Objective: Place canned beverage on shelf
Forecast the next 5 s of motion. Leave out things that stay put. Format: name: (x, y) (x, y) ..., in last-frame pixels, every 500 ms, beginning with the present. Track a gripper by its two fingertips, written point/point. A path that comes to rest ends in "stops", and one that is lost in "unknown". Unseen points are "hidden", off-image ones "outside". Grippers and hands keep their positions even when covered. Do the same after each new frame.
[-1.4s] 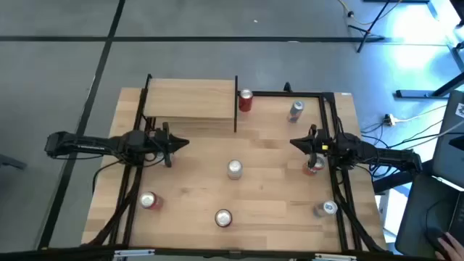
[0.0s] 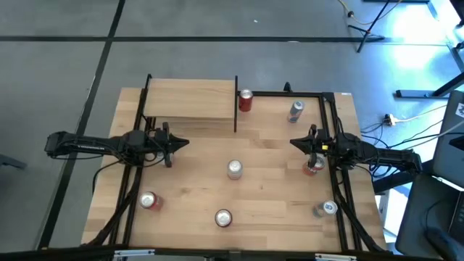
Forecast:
robot's left gripper: (190, 142)/(190, 143) (189, 136)/(189, 137) (183, 130)/(183, 131) (201, 131)/(201, 132) (195, 124)/(199, 134) (172, 138)/(180, 144) (157, 141)/(167, 147) (156, 148)/(166, 155) (157, 148)/(166, 155) (158, 150)/(167, 158) (161, 149)/(169, 158)

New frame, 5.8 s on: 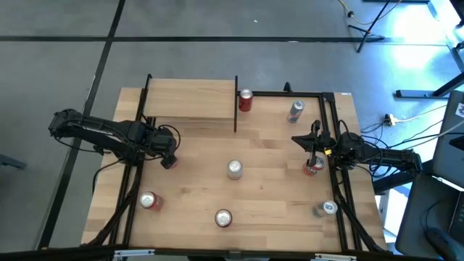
silver can with pink base: (167, 157) (167, 157) hidden (177, 154) (206, 152) (226, 155) (230, 156) (227, 149) (224, 139) (222, 125) (220, 88)
robot's left gripper: (160, 148)/(171, 159) (161, 148)/(173, 159) (161, 151)/(172, 161) (174, 145)/(181, 153) (200, 144)/(204, 156) (221, 147)/(223, 160) (224, 146)/(226, 159) (228, 142)/(229, 155) (230, 135)/(232, 148) (222, 115)/(223, 127) (220, 77)/(222, 89)
robot's right gripper: (292, 139)/(292, 139) (292, 139)/(292, 139) (292, 139)/(292, 139) (290, 138)/(290, 138) (277, 139)/(277, 139) (254, 145)/(254, 145) (241, 155)/(241, 155) (238, 155)/(238, 155) (236, 150)/(236, 150) (242, 137)/(242, 137) (245, 121)/(245, 121)

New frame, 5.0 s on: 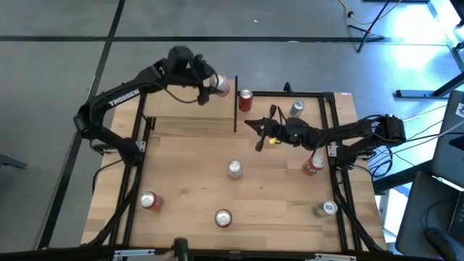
robot's left gripper: (220, 76)/(222, 88) (223, 74)/(222, 84) (224, 78)/(223, 88) (226, 77)/(224, 90) (224, 71)/(223, 87) (216, 72)/(217, 90) (223, 117)/(222, 134) (228, 140)/(226, 157) (234, 154)/(231, 172) (235, 154)/(235, 171) (236, 156)/(236, 173)
robot's right gripper: (245, 120)/(245, 120) (248, 111)/(248, 111) (248, 111)/(248, 111) (246, 114)/(246, 114) (245, 117)/(245, 117) (244, 127)/(244, 127) (248, 136)/(248, 136) (248, 151)/(248, 151) (250, 162)/(250, 162) stops

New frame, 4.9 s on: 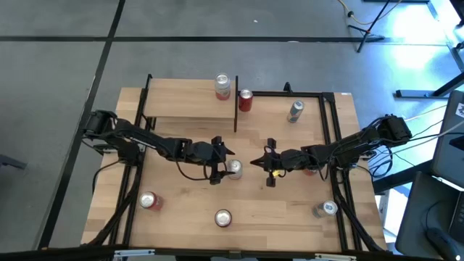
silver can with pink base: (235, 170) (235, 170) (232, 168) (223, 138) (223, 123) (223, 109) (222, 100) stops
robot's left gripper: (235, 155)/(235, 172) (237, 158)/(237, 175) (235, 159)/(234, 170) (222, 126)/(222, 138) (222, 96)/(222, 106) (223, 91)/(223, 100) (223, 89)/(223, 99) (223, 84)/(223, 99) (223, 85)/(224, 101) (230, 120)/(227, 137) (226, 156)/(224, 174)
robot's right gripper: (250, 162)/(250, 162) (250, 162)/(250, 162) (250, 162)/(250, 162) (250, 153)/(250, 153) (251, 135)/(251, 135) (250, 132)/(250, 132) (250, 132)/(250, 132) (250, 132)/(250, 132) (249, 133)/(249, 133) (249, 142)/(249, 142) (249, 164)/(249, 164)

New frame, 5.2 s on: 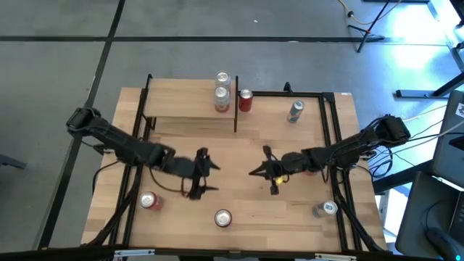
red soda can: (223, 218) (223, 218) (223, 218) (223, 218) (223, 218) (223, 219) (222, 219) (221, 219) (220, 218) (218, 198) (218, 183)
robot's left gripper: (220, 171)/(218, 189) (215, 200)/(210, 219) (223, 204)/(220, 222) (226, 206)/(222, 224) (227, 208)/(223, 226) (227, 213)/(219, 234) (227, 208)/(221, 229) (228, 207)/(223, 229) (224, 211)/(220, 223) (224, 192)/(217, 202) (222, 174)/(215, 183)
robot's right gripper: (249, 175)/(249, 175) (245, 197)/(245, 197) (242, 201)/(242, 201) (242, 200)/(242, 200) (242, 200)/(242, 200) (242, 199)/(242, 199) (242, 200)/(242, 200) (242, 199)/(242, 199) (242, 197)/(242, 197) (241, 188)/(241, 188) (236, 173)/(236, 173)

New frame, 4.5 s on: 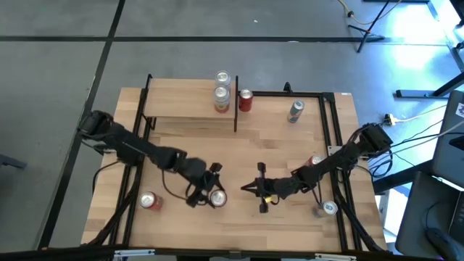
red soda can: (218, 198) (218, 183) (218, 173) (219, 172) (220, 171) (220, 171) (220, 171) (220, 171) (220, 171) (219, 171) (217, 167)
robot's left gripper: (224, 192)/(217, 202) (222, 174)/(215, 183) (224, 166)/(216, 178) (225, 162)/(219, 174) (223, 147)/(221, 161) (220, 165)/(216, 181) (221, 158)/(219, 178) (221, 154)/(222, 174) (220, 156)/(223, 174) (222, 161)/(223, 177) (220, 159)/(220, 171)
robot's right gripper: (241, 188)/(241, 188) (236, 173)/(236, 173) (234, 166)/(234, 166) (234, 167)/(234, 167) (234, 167)/(234, 167) (237, 167)/(237, 167) stops

